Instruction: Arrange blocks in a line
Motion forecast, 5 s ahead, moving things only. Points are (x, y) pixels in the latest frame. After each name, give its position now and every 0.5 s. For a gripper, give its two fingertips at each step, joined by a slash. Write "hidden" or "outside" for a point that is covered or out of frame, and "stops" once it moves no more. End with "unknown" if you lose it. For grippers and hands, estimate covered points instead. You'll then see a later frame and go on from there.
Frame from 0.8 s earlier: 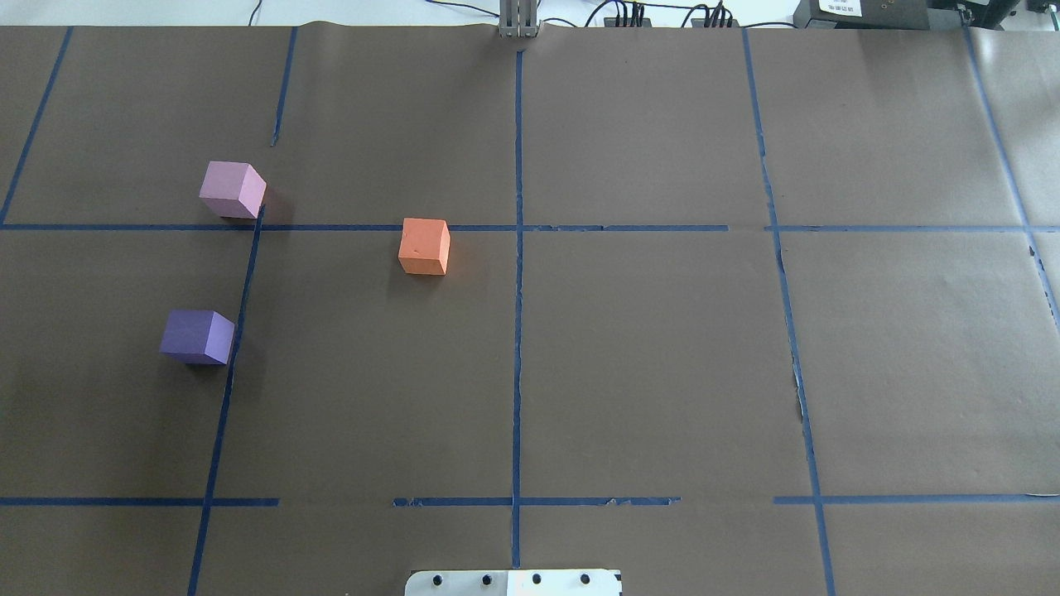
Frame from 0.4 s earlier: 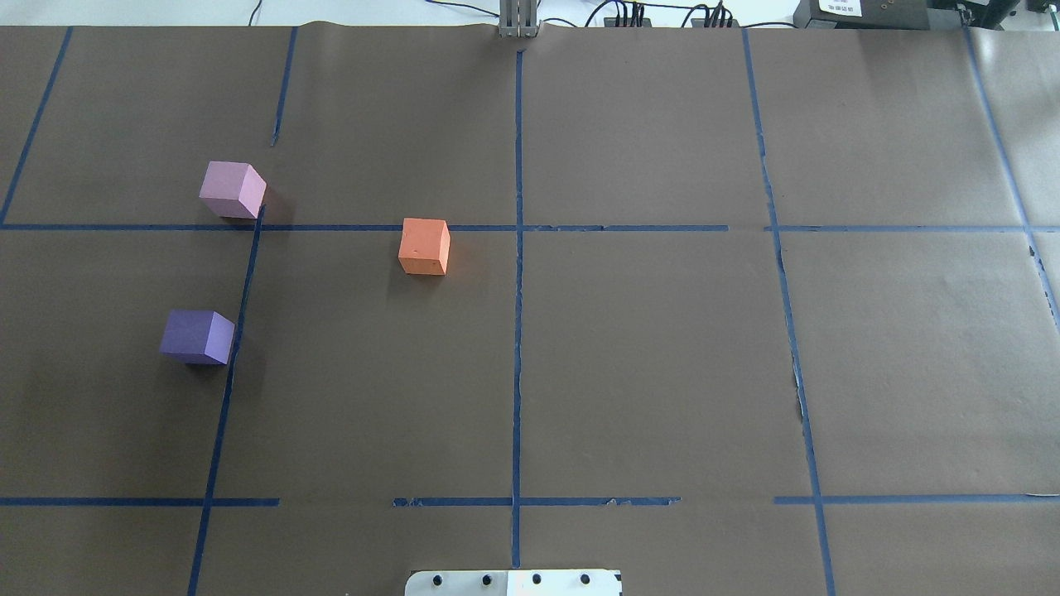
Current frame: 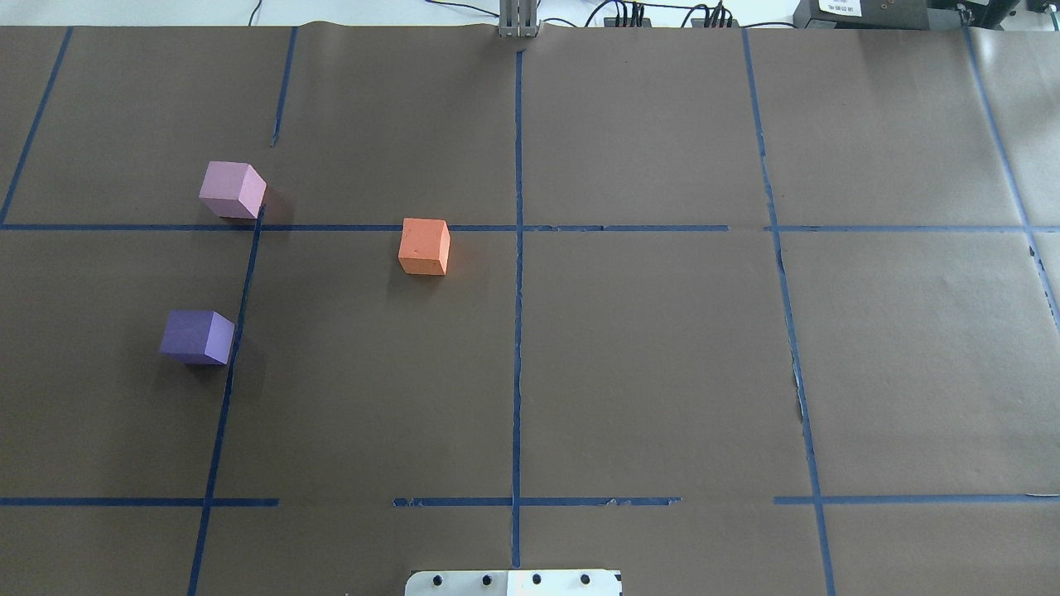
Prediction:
orange block: (424, 247) (424, 247) (424, 247) (424, 247) (424, 247) (424, 247) (424, 247) (313, 251) (230, 259) (219, 268) (222, 270)
robot's left gripper: outside (48, 155)/(104, 172) (268, 201)/(330, 204) (360, 233)/(422, 230) (396, 247)/(456, 243) (397, 258)/(455, 254) (407, 262)/(445, 259) (308, 255)/(345, 251) (207, 278)/(241, 275) (203, 281)/(242, 279) (182, 262)/(243, 257)

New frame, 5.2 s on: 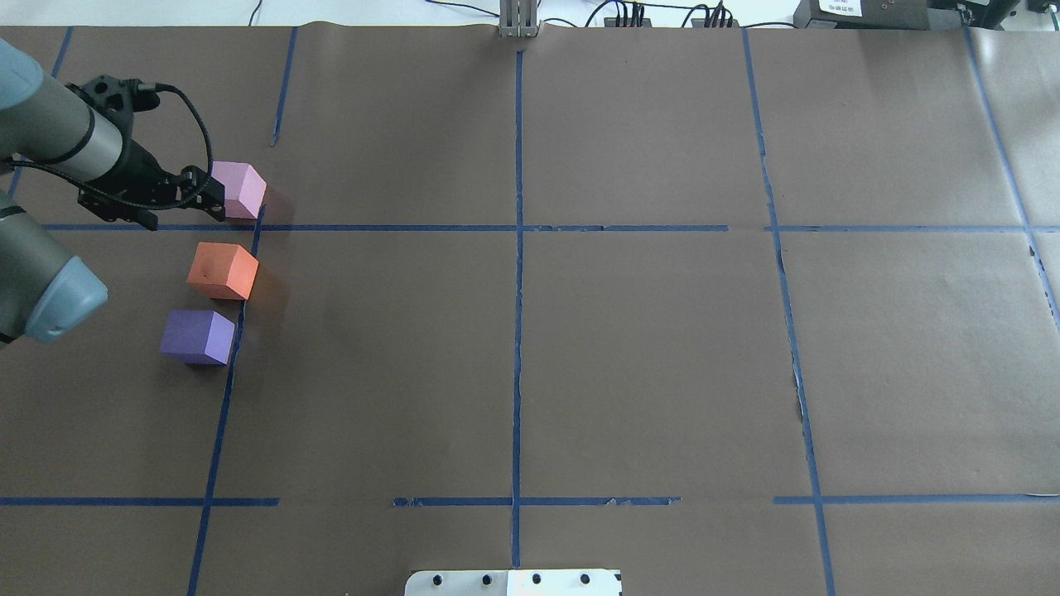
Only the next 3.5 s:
robot's left gripper: (161, 229)/(223, 221) outside/(63, 177) outside outside stops

